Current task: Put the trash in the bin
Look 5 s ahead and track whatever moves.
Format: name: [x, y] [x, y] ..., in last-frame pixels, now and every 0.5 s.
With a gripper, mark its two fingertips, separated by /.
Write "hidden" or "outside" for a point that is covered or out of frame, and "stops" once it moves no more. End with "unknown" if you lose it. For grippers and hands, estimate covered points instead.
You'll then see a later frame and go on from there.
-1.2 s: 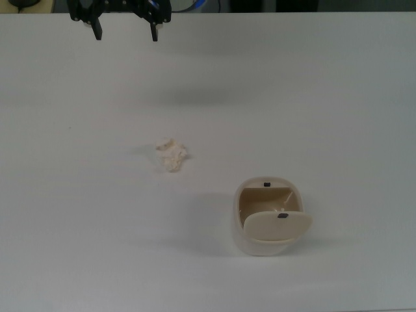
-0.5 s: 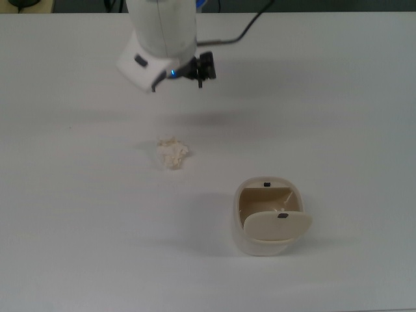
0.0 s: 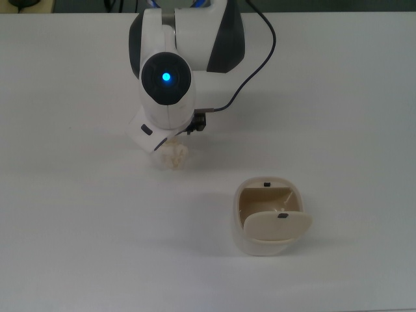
crumpled white tissue: [172, 154] [171, 154] [172, 155] [200, 166] [244, 182] hidden [261, 221] stops
gripper: [155, 128]/[186, 128] [157, 140]/[170, 140] [154, 145]/[155, 145] [178, 154]/[179, 154] [231, 183]/[234, 183] [237, 189]/[267, 185] [169, 141]/[218, 142] [153, 55]/[202, 59] [128, 35]/[177, 42] [120, 35]/[169, 41] [118, 31]/[168, 37]

